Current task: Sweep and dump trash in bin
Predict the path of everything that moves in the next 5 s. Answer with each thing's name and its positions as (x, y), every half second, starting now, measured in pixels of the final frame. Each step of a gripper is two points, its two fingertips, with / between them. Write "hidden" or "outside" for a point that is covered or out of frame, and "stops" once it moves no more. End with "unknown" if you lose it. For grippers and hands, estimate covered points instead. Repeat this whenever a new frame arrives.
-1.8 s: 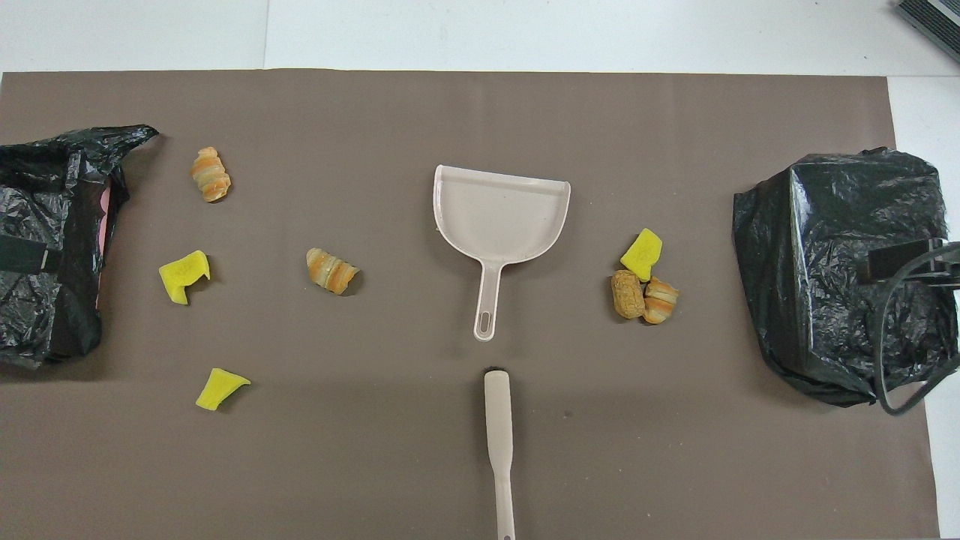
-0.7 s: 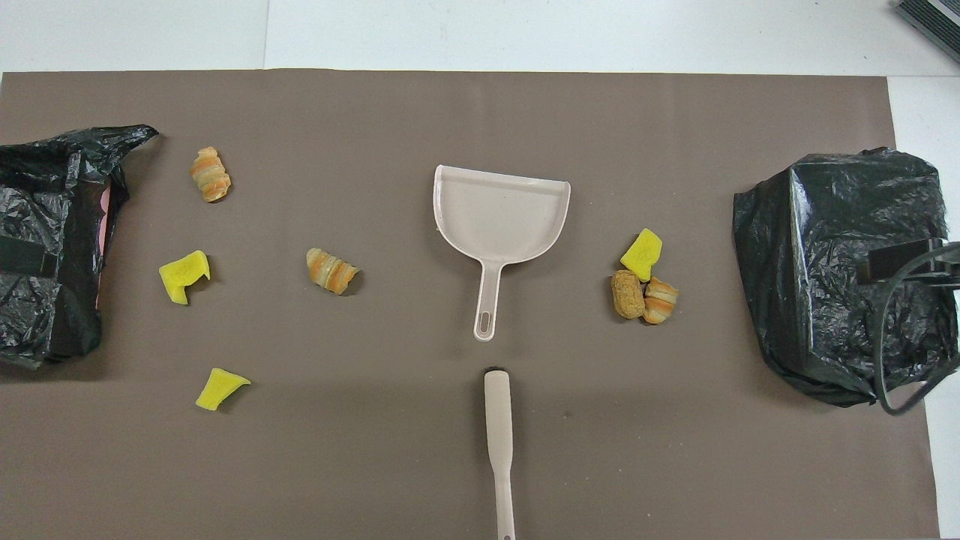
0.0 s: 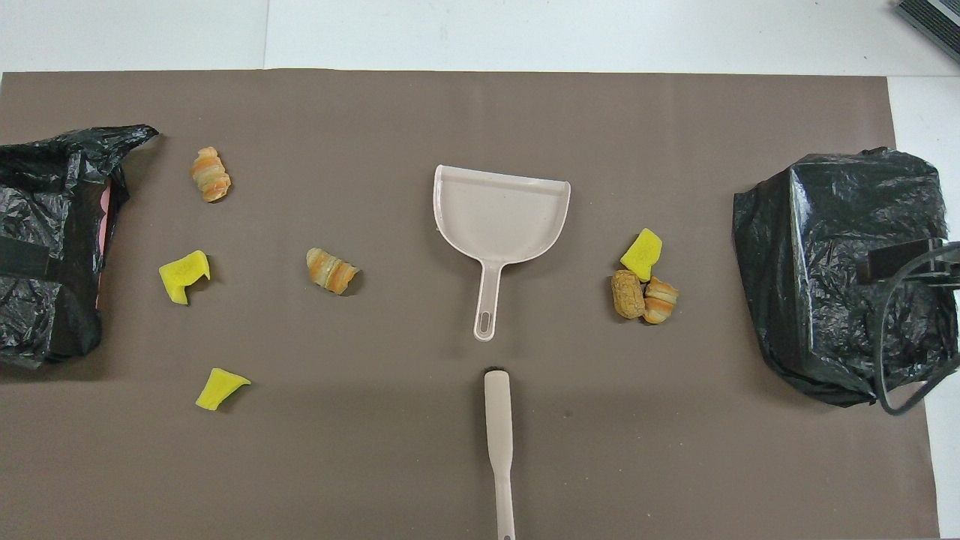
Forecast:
robot's left gripper: (46, 269)/outside (38, 269)/outside (62, 270)/outside (98, 289)/(4, 278) (219, 336)/(130, 327) (383, 383)/(306, 382) (467, 451)/(398, 451) (526, 510)/(464, 509) (530, 500)/(471, 501) (527, 500)/(473, 501) (519, 499)/(479, 500)
robot's right gripper: (948, 277)/(862, 273) (948, 277)/(862, 273) (948, 277)/(862, 273) (945, 282)/(859, 279) (921, 279)/(838, 277) (798, 253)/(722, 251) (639, 250)/(576, 235) (561, 267)/(504, 248) (510, 282)/(455, 265) (505, 300)/(452, 285) (500, 303)/(464, 293)

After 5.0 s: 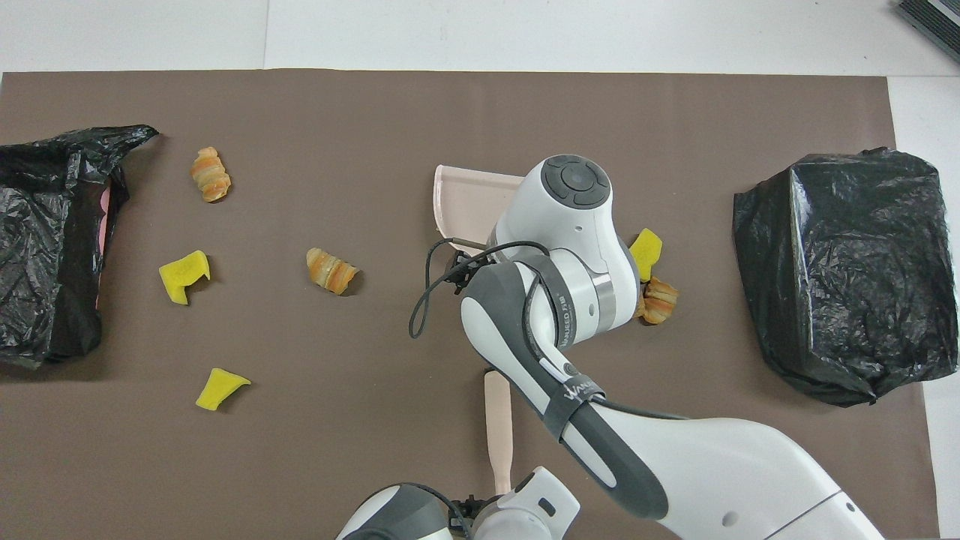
beige dustpan: (499, 229) (497, 219) (512, 204) (524, 224) (521, 256) (504, 279) (473, 308) (463, 318) stops
beige hand brush: (499, 455) (494, 455) (486, 453) (407, 390) (321, 316) (267, 270) (187, 199) (152, 180) (157, 185) (232, 224) (295, 256)
pale croissant piece: (211, 174) (211, 174) (211, 174) (211, 174) (211, 174) (211, 174) (211, 174) (211, 174) (211, 174) (275, 209) (331, 239)
striped croissant piece: (331, 272) (331, 272) (331, 272) (331, 272) (331, 272) (331, 272) (331, 272) (331, 272) (331, 272) (339, 277) (348, 285)
robot's left gripper: (518, 499)/(479, 500) (504, 502)/(488, 502) (479, 491)/(463, 492) (405, 408)/(389, 413) (298, 318)/(282, 322) (192, 240)/(175, 240) (159, 216)/(142, 215) (145, 220)/(129, 218) (182, 236)/(166, 234) (256, 275)/(242, 272) (339, 322)/(325, 319)
robot's right gripper: (498, 303)/(466, 294) (498, 293)/(480, 290) (592, 264)/(575, 270) (631, 263)/(620, 278) (599, 289)/(593, 307) (558, 321)/(552, 340) (542, 327)/(537, 345) (540, 332)/(534, 350) stops

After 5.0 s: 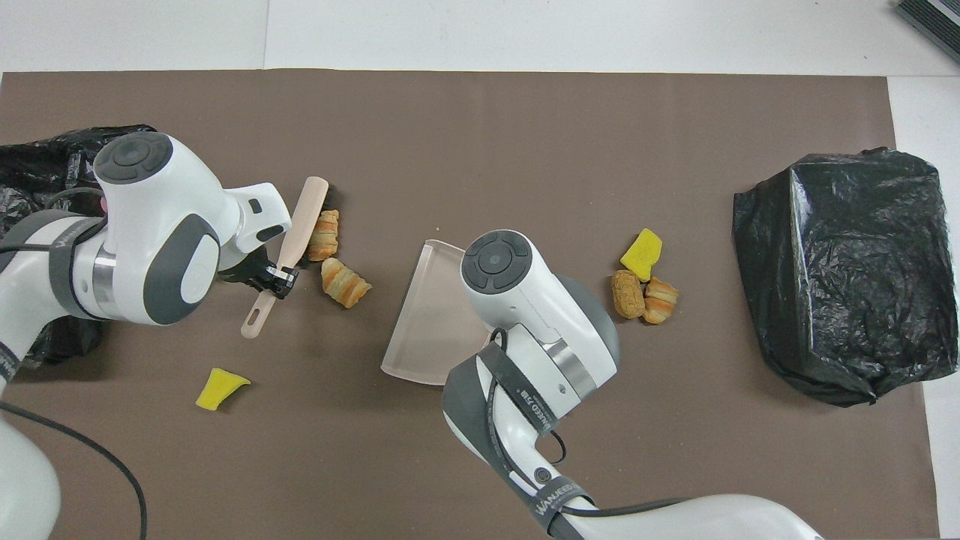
beige dustpan: (463, 320) (463, 320) (463, 320) (470, 326) (471, 328) (471, 328) (471, 328) (471, 328) (471, 328) (466, 337) (465, 342)
beige hand brush: (288, 253) (379, 293) (306, 288) (168, 279) (128, 282) (192, 311) (286, 336) (380, 374) (366, 400) (281, 443) (209, 453)
pale croissant piece: (322, 235) (442, 284) (459, 292) (461, 296) (462, 299) (462, 299) (462, 299) (462, 299) (462, 299) (456, 307) (454, 312)
striped croissant piece: (345, 282) (383, 321) (374, 324) (374, 324) (374, 324) (374, 324) (374, 324) (429, 348) (444, 358) (445, 369) (446, 376)
notched yellow sponge piece: hidden (183, 274) hidden (183, 274) (186, 274) (235, 272) (330, 277) (426, 301) (440, 313) (437, 325) (437, 332)
robot's left gripper: (332, 319)/(318, 315) (386, 337)/(371, 335) (303, 332)/(286, 331) (178, 320)/(160, 323) (124, 337)/(107, 342) (197, 349)/(180, 351) (325, 383)/(309, 382) (405, 423)/(388, 420) (370, 437)/(353, 438) (293, 468)/(274, 474) (226, 477)/(208, 488)

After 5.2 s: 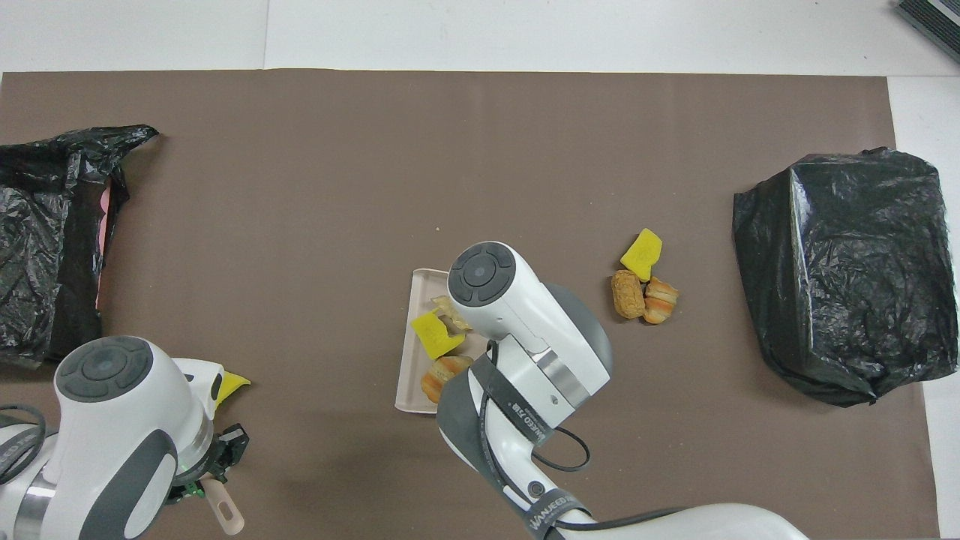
beige dustpan: (465, 343) (465, 343) (466, 341) (466, 341) (467, 340) (484, 328) (502, 315) (623, 256) (795, 217) (913, 240) (958, 224)
beige hand brush: (183, 451) (211, 428) (266, 402) (368, 393) (389, 385) (373, 379) (362, 375) (405, 419) (446, 464) (449, 477) (451, 481)
pale croissant piece: (454, 314) (455, 313) (456, 309) (456, 309) (457, 308) (477, 295) (501, 281) (632, 226) (809, 188) (942, 211) (958, 185)
striped croissant piece: (447, 378) (447, 378) (447, 374) (447, 374) (454, 371) (474, 359) (496, 347) (608, 294) (772, 260) (913, 286) (958, 267)
notched yellow sponge piece: (437, 334) (437, 334) (439, 330) (439, 330) (441, 329) (458, 314) (478, 300) (595, 244) (764, 206) (905, 234) (940, 219)
yellow sponge wedge: (221, 388) (246, 372) (302, 371) (399, 376) (416, 376) (426, 364) (439, 351) (547, 289) (714, 248) (861, 279) (911, 273)
robot's left gripper: (219, 475)/(202, 487) (233, 459)/(216, 467) (294, 431)/(278, 434) (381, 426)/(365, 427) (413, 405)/(397, 407) (386, 410)/(370, 413) (379, 409)/(363, 412) (419, 449)/(402, 452) (463, 514)/(446, 516) (462, 523)/(446, 525) (464, 529)/(448, 530)
robot's right gripper: (544, 344)/(541, 363) (544, 344)/(542, 363) (546, 346)/(542, 365) (547, 347)/(542, 365) (547, 347)/(543, 365) (548, 347)/(543, 366) (591, 331)/(584, 350) (702, 302)/(691, 320) (902, 281)/(891, 299) outside outside

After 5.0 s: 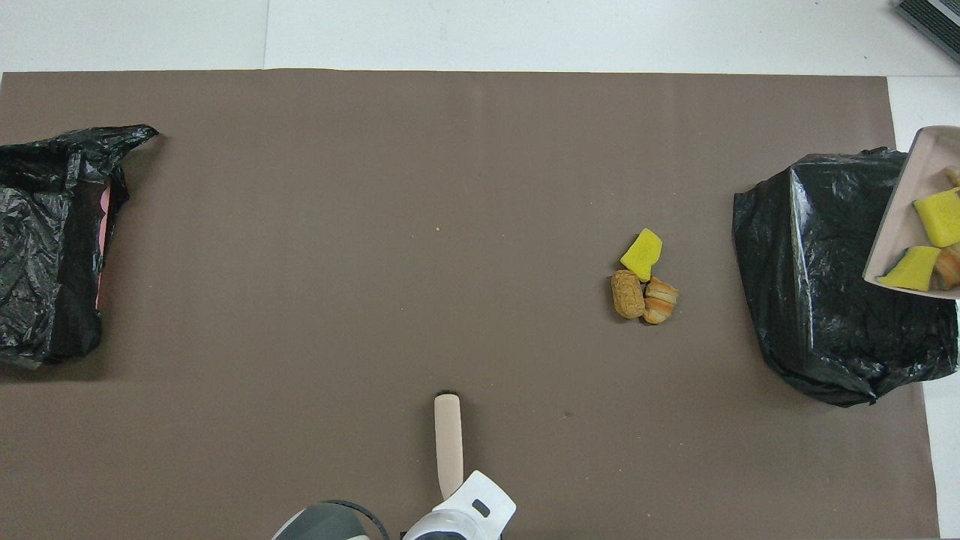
beige dustpan: (958, 222) (956, 240) (948, 247) (948, 242) (943, 233) (942, 229) (955, 216) (958, 214) (916, 232) (867, 250) (778, 234)
pale croissant piece: (958, 183) (937, 214) (924, 235) (910, 244) (856, 270) (830, 279) (830, 279) (830, 279) hidden hidden hidden
striped croissant piece: (958, 264) (958, 291) (958, 299) (958, 293) (958, 280) (958, 276) (948, 288) (891, 279) hidden hidden (899, 287)
notched yellow sponge piece: (941, 216) (931, 251) (926, 268) (915, 277) (871, 302) (863, 323) (864, 324) (863, 325) (862, 326) (862, 326) hidden
yellow sponge wedge: (910, 270) (917, 302) (926, 317) (929, 319) (914, 324) (909, 326) (909, 326) (912, 320) hidden hidden hidden
robot's left gripper: (464, 529)/(448, 530) (466, 526)/(450, 527) (467, 506)/(427, 509) (452, 430)/(393, 430) (387, 318)/(319, 312) (226, 254)/(136, 241) (123, 250)/(25, 243) (90, 261)/outside (84, 262)/outside (44, 273)/outside (47, 275)/outside
robot's right gripper: outside outside outside outside outside outside outside outside outside outside (829, 279)/(813, 299)

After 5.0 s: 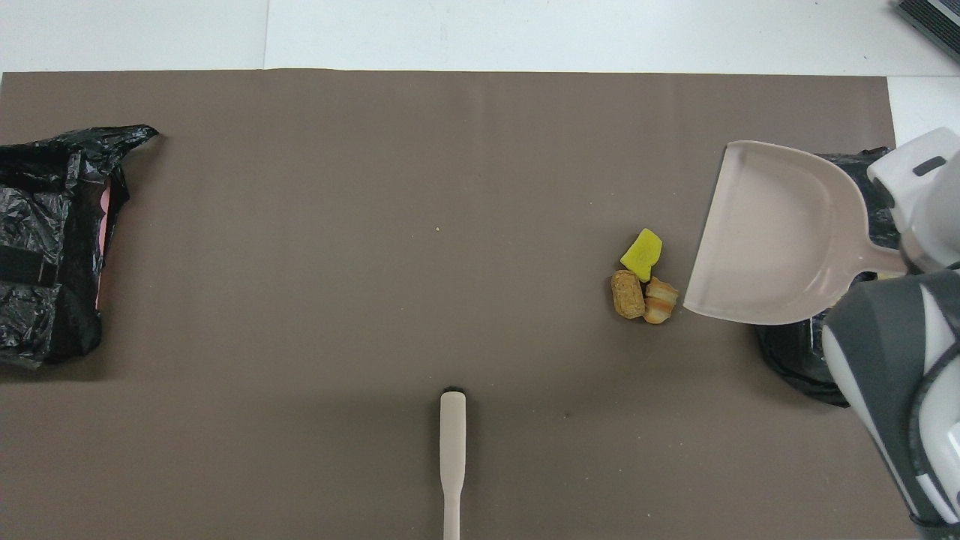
beige dustpan: (789, 237) (645, 201) (518, 171) (446, 181) (438, 194) stops
robot's left gripper: (47, 275)/outside (41, 275)/outside (48, 277)/outside (48, 279)/outside (47, 279)/outside (47, 279)/outside (50, 280)/outside (101, 247)/(6, 235) (252, 201)/(174, 188) (375, 217)/(307, 207) (449, 239)/(390, 235)
robot's right gripper: (841, 276)/(825, 298) (658, 288)/(635, 295) (519, 242)/(498, 239) (446, 260)/(427, 257) (443, 268)/(424, 266) (444, 267)/(425, 265) (462, 266)/(408, 261) (488, 283)/(426, 280) (491, 416)/(424, 414) (496, 519)/(433, 513) (479, 517)/(422, 510)

